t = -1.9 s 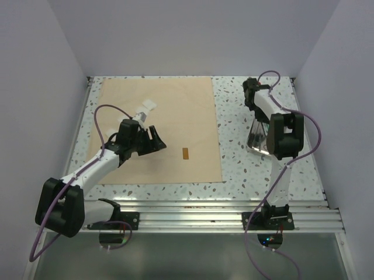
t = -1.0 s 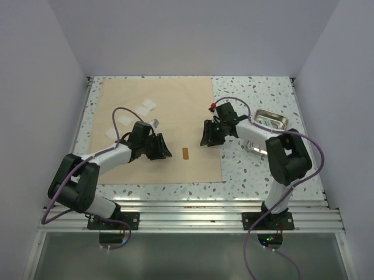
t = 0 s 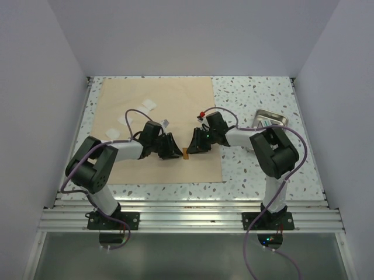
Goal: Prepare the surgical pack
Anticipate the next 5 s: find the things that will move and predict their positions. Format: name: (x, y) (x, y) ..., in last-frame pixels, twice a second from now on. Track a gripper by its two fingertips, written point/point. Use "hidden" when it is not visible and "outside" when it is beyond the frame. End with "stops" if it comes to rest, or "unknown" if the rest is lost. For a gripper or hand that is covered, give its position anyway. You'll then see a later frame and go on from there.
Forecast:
brown adhesive bandage: (185, 153) (185, 154) (184, 155) (186, 155) (231, 127) (264, 138) (268, 141) hidden hidden hidden hidden
robot's left gripper: (179, 156)/(182, 154) (181, 155)/(185, 153) (181, 155)/(184, 154) (173, 152)/(182, 149) (165, 149)/(175, 146) (154, 146)/(165, 142) (140, 144)/(153, 140) (113, 138)/(123, 132) (105, 139)/(111, 134) (103, 134)/(111, 129) (97, 134)/(107, 128)
robot's right gripper: (187, 152)/(190, 152) (185, 153)/(187, 153) (184, 154)/(185, 154) (188, 154)/(188, 154) (249, 120)/(249, 120) (271, 134)/(273, 133) (247, 128)/(256, 127) (209, 147)/(217, 146) (204, 151)/(210, 150) (204, 151)/(210, 149) (205, 154)/(211, 152)

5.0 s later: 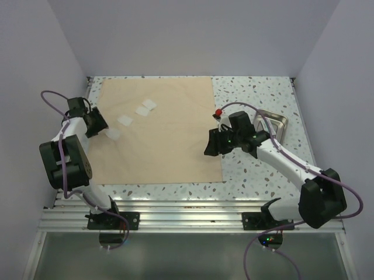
white gauze square: (113, 134) (113, 134) (113, 134) (113, 134) (114, 134) (114, 134) (116, 117) (124, 118) stops
robot's left gripper: (98, 133)/(107, 127) (103, 135)/(112, 130) (107, 137)/(114, 133) (108, 138)/(114, 134) (107, 135)/(112, 131) (110, 134)/(110, 134) (112, 115)/(112, 115) (119, 115)/(119, 115) (121, 114)/(121, 114) (122, 116)/(122, 116) (122, 118)/(122, 118)

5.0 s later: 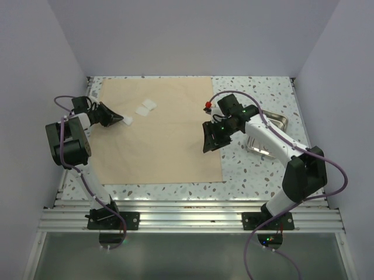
white gauze square: (126, 120) (125, 120) (125, 120) (125, 120) (125, 120) (125, 120) (125, 120) (130, 117) (146, 130) (161, 145) (164, 152)
white gauze square: (125, 120) (125, 120) (125, 120) (125, 120) (125, 120) (125, 120) (125, 120) (130, 118) (146, 130) (161, 146) (164, 152)
robot's left gripper: (122, 118)/(122, 118) (122, 119)/(122, 119) (120, 121)/(123, 118) (116, 119)/(119, 116) (116, 123)/(120, 119) (118, 120)/(121, 116) (120, 119)/(121, 117) (124, 117)/(124, 117) (144, 119)/(144, 119) (156, 141)/(156, 141) (158, 147)/(158, 147)
robot's right gripper: (204, 151)/(211, 150) (204, 151)/(211, 150) (204, 151)/(211, 150) (204, 151)/(211, 150) (204, 151)/(211, 150) (204, 151)/(211, 150) (204, 151)/(211, 150) (202, 150)/(211, 148) (186, 141)/(195, 139) (173, 143)/(176, 139) (165, 152)/(166, 148)

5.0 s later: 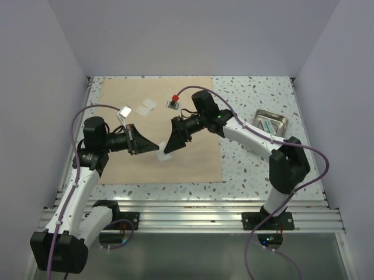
white gauze square: (164, 152) (164, 152) (169, 150) hidden (258, 140) stops
white gauze square: (164, 152) (164, 152) (169, 151) hidden (258, 140) stops
robot's left gripper: (158, 147)/(158, 147) (159, 145)/(159, 145) (156, 134)/(160, 132) (140, 134)/(148, 131) (141, 134)/(148, 132) (142, 134)/(149, 132) (142, 134)/(149, 132) (139, 121)/(145, 116) (137, 112)/(142, 107) stops
robot's right gripper: (165, 152)/(166, 148) (160, 158)/(160, 157) (164, 159)/(164, 159) (223, 132)/(223, 132) (255, 139)/(255, 139) (251, 139)/(255, 142) (258, 137)/(266, 142) (232, 131)/(243, 133) (226, 141)/(237, 144) stops

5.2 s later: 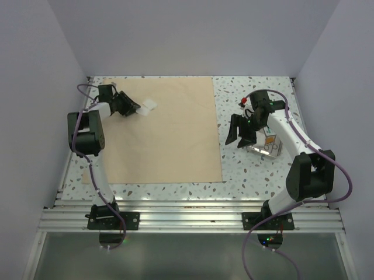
white gauze square: (143, 111) (143, 111) (145, 96) (149, 98) (150, 100) (151, 103) stops
robot's left gripper: (137, 110)/(140, 107) (138, 108)/(138, 108) (141, 92)/(141, 92) (147, 97)/(147, 97) (147, 96)/(147, 96) (148, 98)/(148, 98) stops

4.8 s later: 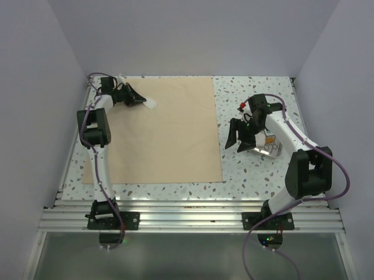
white gauze square: (150, 103) (150, 103) (150, 103) (150, 103) (151, 103) (151, 103) (152, 103) (152, 102) (154, 102) (156, 103) (168, 105)
white gauze square: (150, 104) (150, 104) (150, 104) (150, 104) (151, 104) (151, 104) (152, 104) (152, 103) (154, 103) (156, 103) (168, 106)
robot's left gripper: (146, 100)/(146, 100) (145, 101)/(147, 98) (137, 98)/(140, 95) (143, 108)/(146, 104) (145, 108)/(148, 103) (146, 108)/(148, 102) (147, 106)/(149, 101) (149, 105)/(150, 102) (150, 104)/(150, 104) (153, 101)/(153, 101) (164, 103)/(164, 103)
robot's right gripper: (226, 148)/(237, 151) (226, 148)/(237, 151) (225, 149)/(236, 152) (225, 149)/(236, 152) (225, 150)/(236, 153) (225, 150)/(236, 153) (225, 150)/(236, 153) (225, 150)/(236, 153) (225, 150)/(236, 153) (224, 148)/(235, 151) (212, 138)/(224, 142)

